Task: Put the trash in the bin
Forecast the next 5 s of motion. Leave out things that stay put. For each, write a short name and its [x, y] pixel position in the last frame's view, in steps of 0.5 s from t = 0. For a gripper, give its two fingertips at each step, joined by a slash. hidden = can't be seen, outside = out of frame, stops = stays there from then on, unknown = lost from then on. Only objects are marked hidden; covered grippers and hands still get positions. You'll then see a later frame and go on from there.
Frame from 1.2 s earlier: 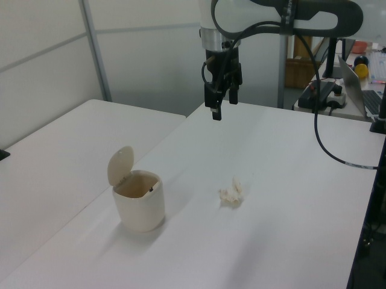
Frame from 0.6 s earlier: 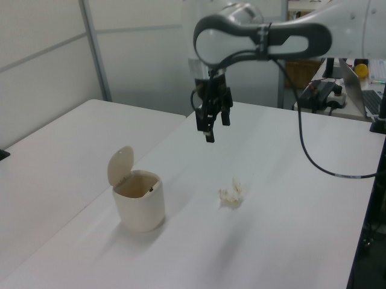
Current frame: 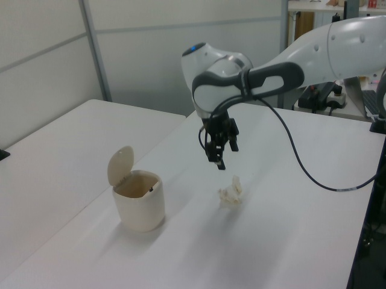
crumpled white tissue: [231, 194] [231, 194] [233, 194] [232, 188] [195, 168] [151, 169] [139, 179] hidden hidden hidden hidden
gripper: [235, 152]/[223, 169] [243, 170]/[233, 185] [239, 180]/[234, 189] [232, 178]/[231, 178] [192, 156]/[192, 156] [143, 147]/[143, 147] [139, 156]/[134, 164] [169, 133]/[157, 149] [214, 117]/[200, 134] [247, 99]/[231, 116] [246, 100]/[229, 114]

